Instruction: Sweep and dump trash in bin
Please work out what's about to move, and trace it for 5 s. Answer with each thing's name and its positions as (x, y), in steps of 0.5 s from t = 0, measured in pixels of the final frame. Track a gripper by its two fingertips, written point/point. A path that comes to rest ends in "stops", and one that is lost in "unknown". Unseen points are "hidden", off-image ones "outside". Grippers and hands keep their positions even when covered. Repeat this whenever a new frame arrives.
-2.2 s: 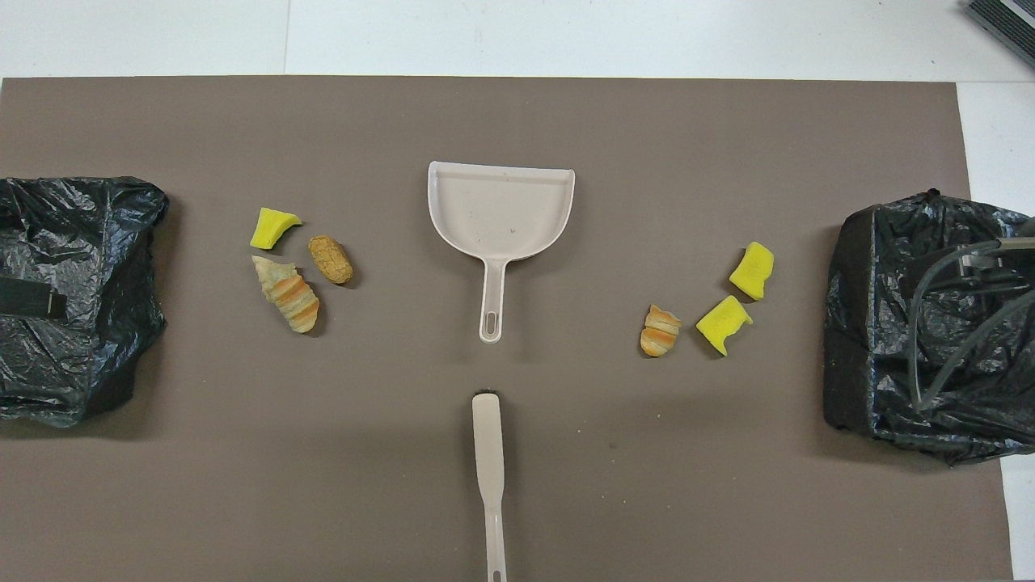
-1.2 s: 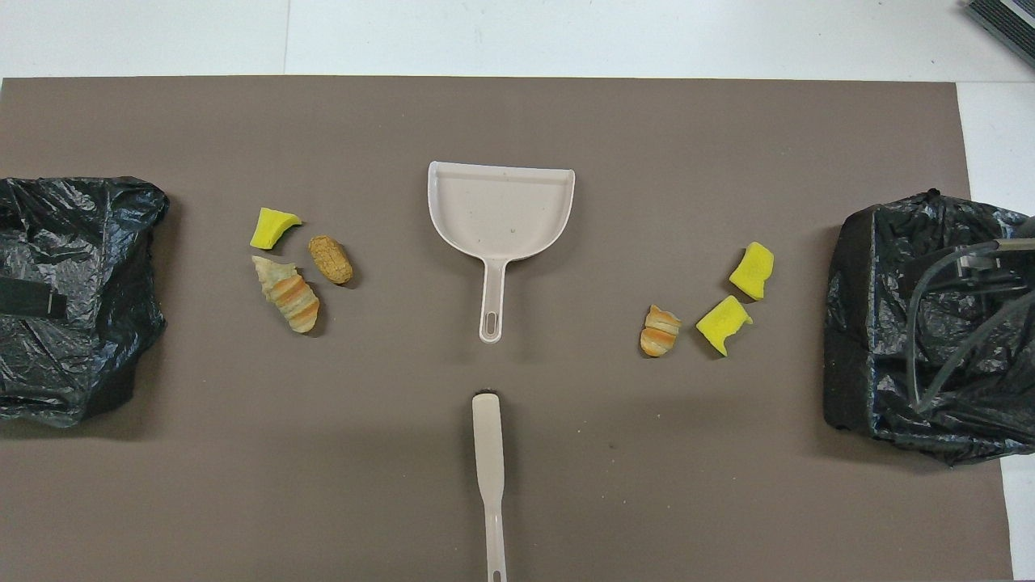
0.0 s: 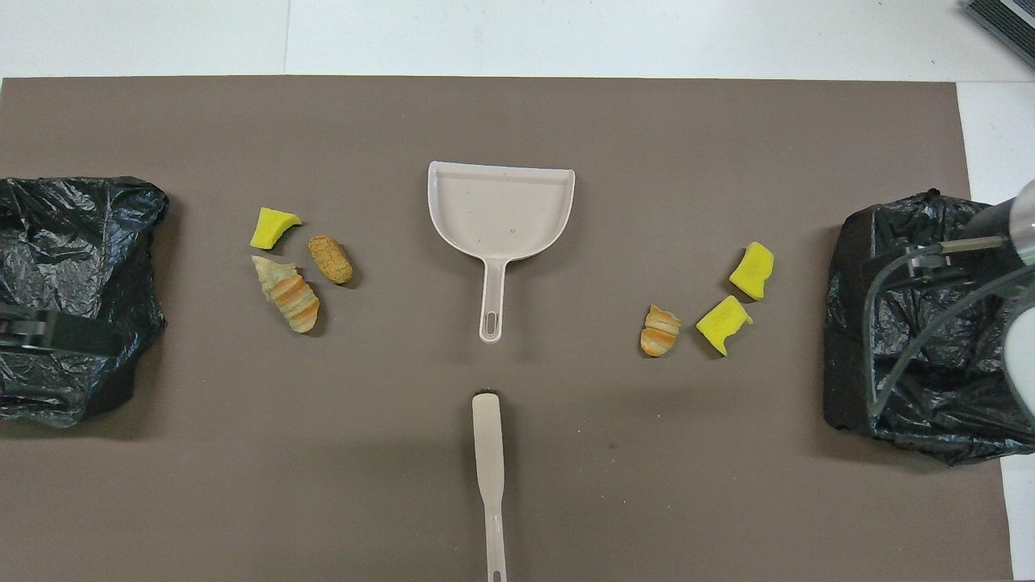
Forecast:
beige dustpan: (500, 222) (500, 222) (500, 222) (500, 222) (500, 222) (500, 222) (500, 222) (500, 222) (498, 211) (512, 209) (533, 247)
beige hand brush: (490, 482) (490, 482) (490, 482) (490, 482) (490, 482) (477, 497) (460, 516) (394, 503) (275, 409) (190, 294) (190, 254)
robot's left gripper: (125, 347)/(30, 341) (350, 406)/(268, 405) (485, 482)/(418, 486) (514, 515)/(452, 515) (514, 533)/(472, 534) (485, 555)/(468, 555) outside (351, 574)/(330, 573) (260, 465)/(238, 466) (193, 350)/(171, 352) (187, 304)/(167, 303)
robot's right gripper: (947, 281)/(860, 286) (817, 266)/(740, 273) (702, 267)/(631, 272) (639, 275)/(574, 276) (569, 282)/(507, 276) (533, 291)/(478, 285) (521, 296)/(475, 291) (510, 305)/(482, 302) (505, 298)/(485, 295) (559, 292)/(538, 298) (626, 296)/(612, 311)

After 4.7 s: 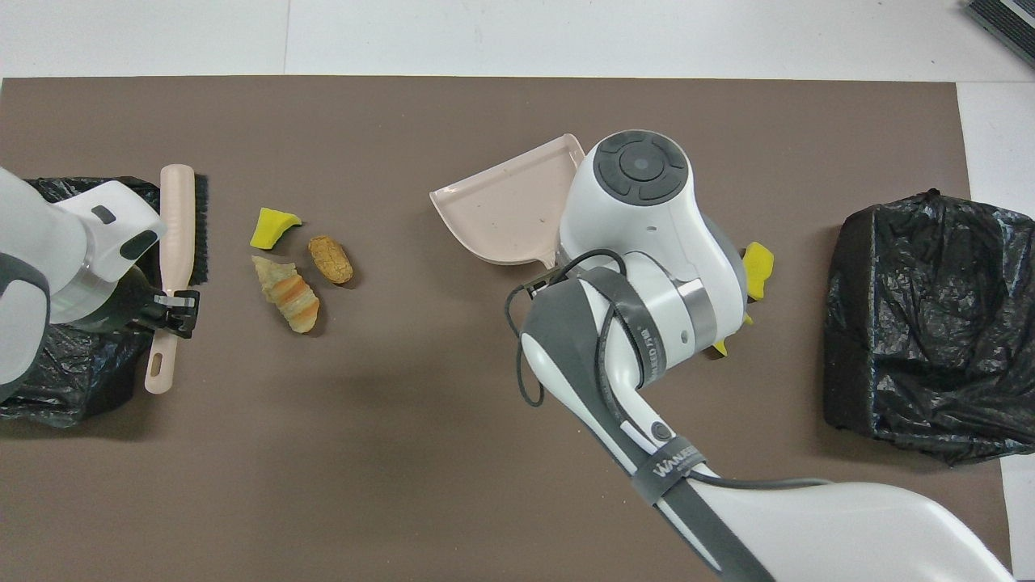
beige dustpan: (521, 213) (538, 262) (539, 268) (524, 279) (524, 287) (526, 289) (523, 299) (527, 317) (530, 327) (532, 325) (545, 316)
beige hand brush: (175, 265) (197, 249) (212, 259) (241, 290) (358, 331) (457, 362) (433, 368) (419, 417) (438, 443) (455, 432) (459, 413)
yellow sponge wedge: (273, 226) (273, 226) (273, 226) (288, 229) (394, 253) (492, 279) (492, 281) (493, 294) (495, 304) (497, 302) (517, 283)
brown oval nugget: (330, 259) (330, 259) (330, 259) (340, 260) (418, 272) (523, 289) (530, 296) (536, 310) (539, 318) (542, 317) (559, 305)
pointed croissant half: (277, 280) (277, 280) (277, 280) (290, 282) (390, 300) (500, 334) (508, 346) (516, 363) (522, 374) (526, 373) (555, 357)
blunt croissant half: (298, 307) (298, 307) (298, 307) (310, 311) (386, 338) hidden (440, 377) (440, 377) (460, 370) (479, 363) (510, 343)
robot's left gripper: (184, 322)/(163, 323) (195, 303)/(176, 301) (216, 326)/(198, 324) (270, 352)/(253, 351) (368, 381)/(351, 381) (463, 411)/(446, 410) (457, 402)/(439, 407) (437, 476)/(422, 487) (470, 487)/(454, 492) (505, 472)/(487, 471) (480, 461)/(462, 462)
robot's right gripper: (588, 292)/(569, 301) (630, 296)/(619, 314) (624, 289)/(619, 308) (622, 287)/(619, 306) (622, 287)/(620, 306) (620, 289)/(619, 308) (623, 287)/(623, 306) (624, 291)/(627, 310) (627, 296)/(631, 315) (628, 296)/(632, 315) (649, 285)/(652, 304)

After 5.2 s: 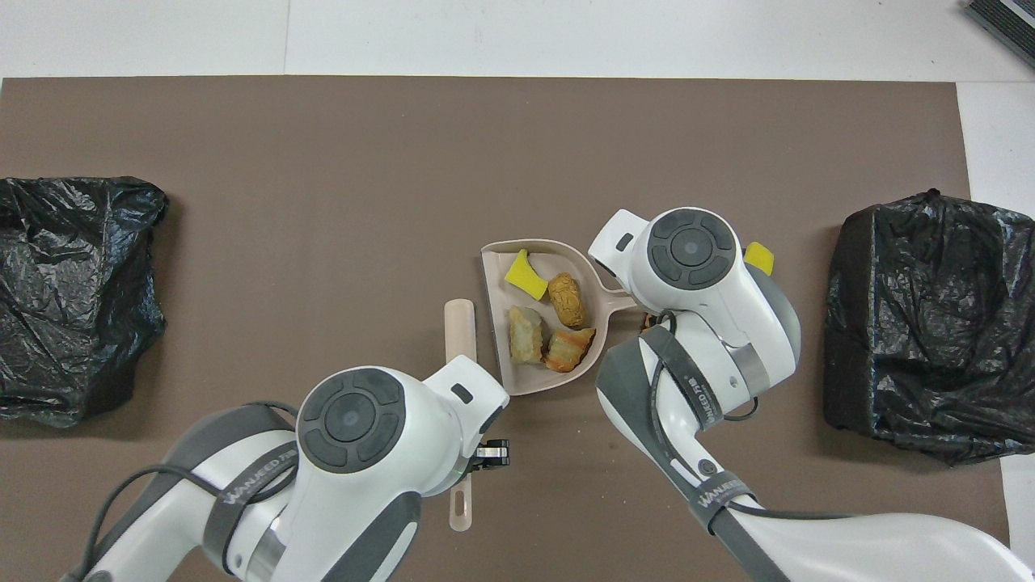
beige dustpan: (551, 312) (585, 291) (671, 256) (908, 245) (998, 283) (1014, 296) (1019, 297) (1025, 288) (1026, 292) (1011, 290) (926, 266)
beige hand brush: (461, 404) (451, 415) (483, 445) (490, 458) (493, 460) (495, 470) stops
yellow sponge wedge: (526, 275) (559, 251) (644, 216) (884, 205) (976, 243) (1006, 257) (991, 263) (928, 257) (930, 254) (931, 255) hidden
brown oval nugget: (566, 299) (602, 278) (687, 249) (922, 245) (1016, 285) (1033, 304) (1030, 299) (950, 275) (894, 262) stops
pointed croissant half: (568, 349) (605, 330) (680, 302) (900, 298) (990, 334) (1006, 344) (1009, 349) (958, 327) (923, 324) (920, 325) hidden
blunt croissant half: (524, 335) (561, 315) (637, 282) (866, 270) (953, 305) (972, 312) (966, 323) (905, 309) (894, 313) (891, 314) hidden
robot's left gripper: (453, 456)/(433, 457) (496, 494)/(478, 496) (496, 504)/(478, 504) (504, 508)/(487, 509) (504, 507)/(486, 508) (521, 490)/(459, 496) (462, 390)/(398, 406) (350, 365)/(280, 373) (249, 352)/(179, 355) (169, 307)/(87, 312) (89, 328)/(2, 322)
robot's right gripper: (667, 279)/(669, 299) (744, 246)/(745, 268) (897, 232)/(894, 254) outside outside outside outside outside outside outside outside

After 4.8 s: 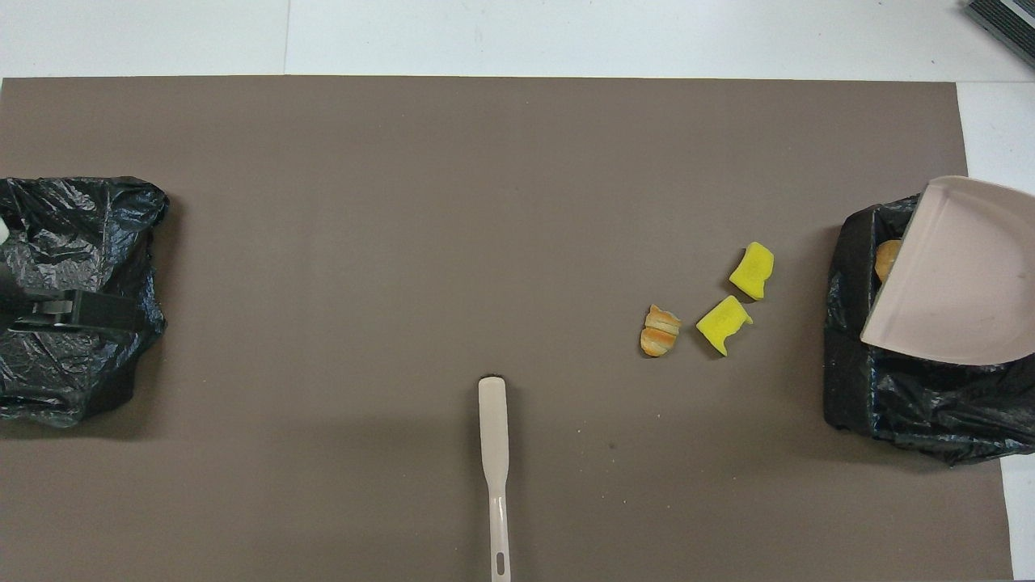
beige dustpan: (980, 278) (850, 248) (733, 221) (645, 211) (559, 207) (511, 202) (503, 208) stops
robot's left gripper: (134, 318)/(45, 318) (65, 315)/outside (69, 299)/outside (89, 300)/outside (77, 325)/outside (82, 324)/outside (85, 324)/outside (88, 324)/outside (90, 324)/outside (129, 304)/(36, 302) (246, 244)/(162, 248)
robot's right gripper: outside (971, 321)/(953, 340) (795, 315)/(772, 323) (633, 313)/(611, 313) (535, 292)/(514, 289) (508, 290)/(489, 288) (528, 297)/(467, 292) (533, 361)/(465, 361) (548, 428)/(482, 429) (537, 480)/(476, 485) (530, 503)/(482, 506)

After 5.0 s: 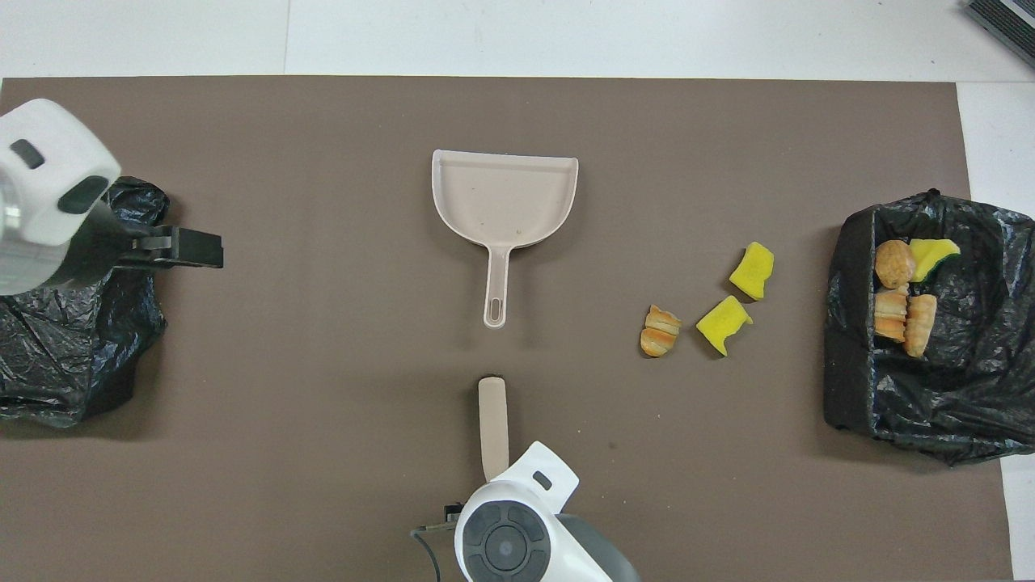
beige dustpan: (503, 209) (503, 209) (503, 209) (503, 209) (503, 209) (503, 209) (499, 207) (460, 226) (435, 283) (458, 317) (467, 323)
beige hand brush: (495, 470) (495, 470) (495, 470) (585, 418) (677, 363) (770, 306) (790, 310) (758, 322) (751, 327) (776, 350) (758, 363)
yellow sponge piece: (752, 270) (752, 270) (752, 270) (752, 270) (752, 270) (752, 270) (749, 273) (724, 285) (714, 292) (731, 298) (715, 307)
yellow sponge piece: (723, 323) (723, 323) (723, 323) (723, 323) (723, 323) (723, 323) (723, 323) (715, 336) (710, 341) (707, 342) (694, 353)
robot's left gripper: (249, 243)/(165, 248) (359, 221)/(283, 229) (468, 242)/(402, 246) (519, 264)/(455, 267) (527, 276)/(470, 277) (502, 274)/(482, 273) (474, 281)/(455, 274) (395, 278)/(381, 260) (343, 310)/(338, 290) (379, 342)/(375, 322) (390, 352)/(384, 333)
robot's right gripper: (530, 504)/(482, 506) (515, 524)/(477, 525) (512, 528)/(495, 529) (596, 485)/(577, 486) (722, 394)/(703, 396) (817, 340)/(798, 342) (815, 355)/(798, 356) (776, 370)/(759, 371) (765, 376)/(748, 376) (805, 400)/(788, 401) (774, 417)/(757, 417)

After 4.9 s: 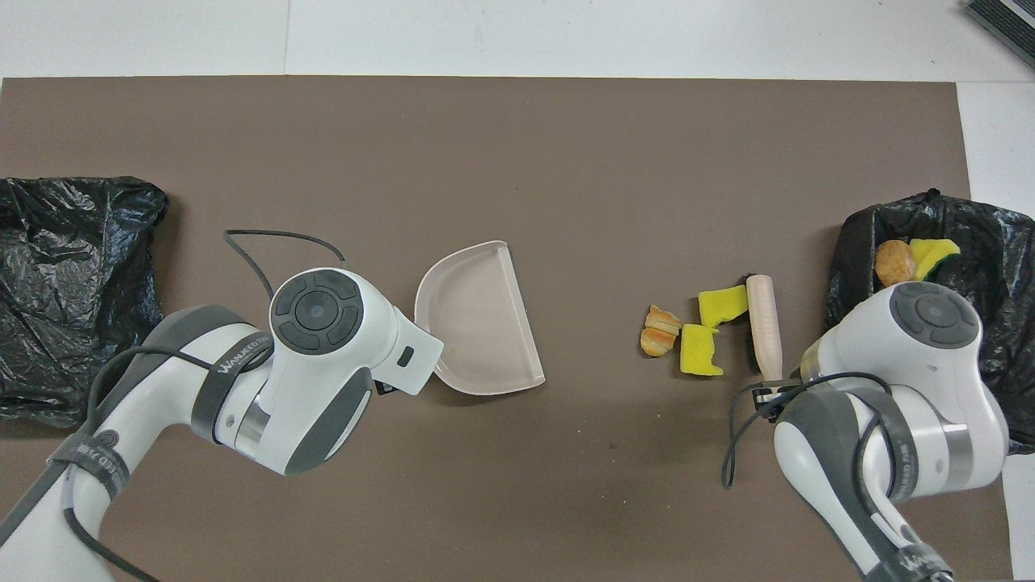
beige hand brush: (770, 362) (726, 364) (681, 360) (580, 356) (521, 356) (579, 343) (579, 343) (622, 352) (662, 370) (603, 377) (602, 375)
small striped croissant piece: (660, 331) (646, 337) (618, 340) (524, 348) (466, 351) (469, 348) (469, 354) (471, 360) (474, 365) (473, 360) (466, 349)
yellow sponge piece: (723, 306) (692, 312) (654, 312) (553, 305) (485, 301) (485, 297) (488, 302) (493, 312) (500, 318) (481, 306) (463, 293)
yellow sponge piece: (699, 349) (681, 362) (652, 363) (560, 369) (503, 373) (562, 349) (574, 341) (579, 341) (581, 341) (535, 344) (508, 335)
robot's right gripper: (785, 415)/(768, 416) (716, 417)/(699, 414) (639, 404)/(623, 401) (541, 410)/(525, 407) (533, 410)/(516, 409) (593, 399)/(575, 399) (597, 400)/(579, 400) (680, 415)/(663, 414) (642, 427)/(626, 428) (569, 435)/(553, 435) (636, 422)/(620, 422)

